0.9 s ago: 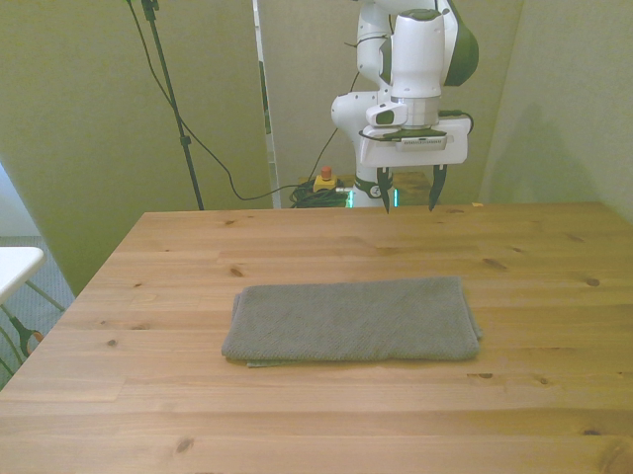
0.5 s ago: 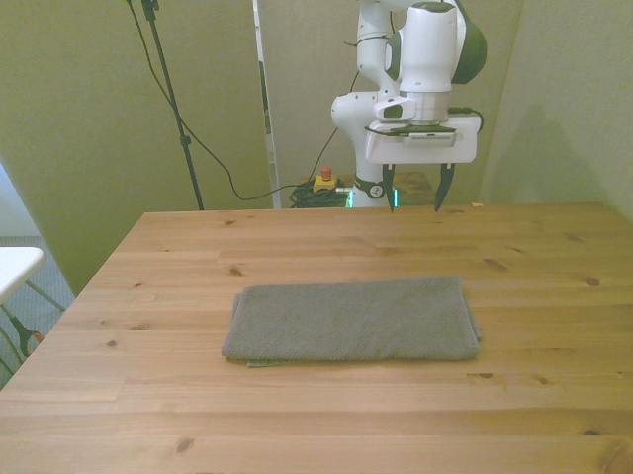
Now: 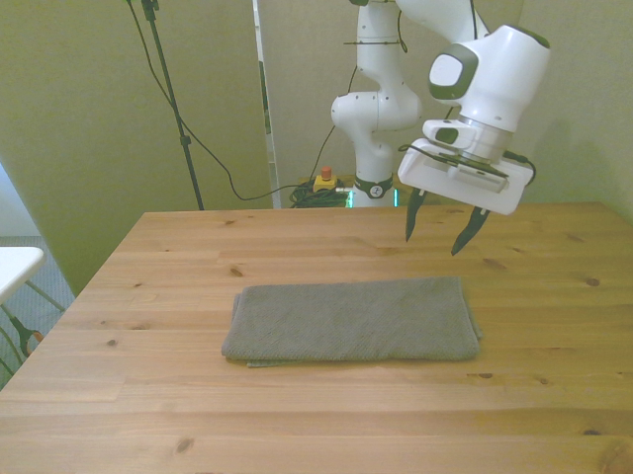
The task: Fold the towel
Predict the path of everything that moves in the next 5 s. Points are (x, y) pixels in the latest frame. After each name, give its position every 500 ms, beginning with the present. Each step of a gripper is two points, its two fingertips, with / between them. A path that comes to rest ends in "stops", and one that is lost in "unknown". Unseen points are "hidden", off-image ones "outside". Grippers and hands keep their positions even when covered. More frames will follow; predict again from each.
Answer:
grey towel: (351, 321) (351, 321) (351, 321) (351, 321) (351, 320) (349, 319) (348, 318) (346, 315) (335, 309) (307, 310) (283, 311)
gripper: (410, 237)/(452, 250) (448, 270)/(489, 289) (454, 275)/(490, 297) (444, 282)/(479, 305) (408, 285)/(445, 309) (403, 282)/(440, 304) (413, 285)/(432, 296) (420, 282)/(422, 283) (383, 259)/(384, 259) (321, 251)/(321, 251) (275, 251)/(276, 251)

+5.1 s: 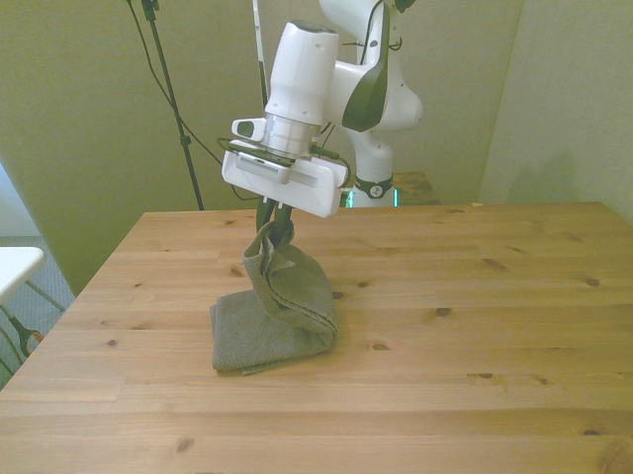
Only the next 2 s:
grey towel: (278, 311) (276, 317) (271, 319) (265, 321) (264, 322)
gripper: (268, 251)/(268, 251) (262, 269)/(263, 269) (240, 278)/(240, 278) (239, 284)/(246, 284) (230, 279)/(252, 281)

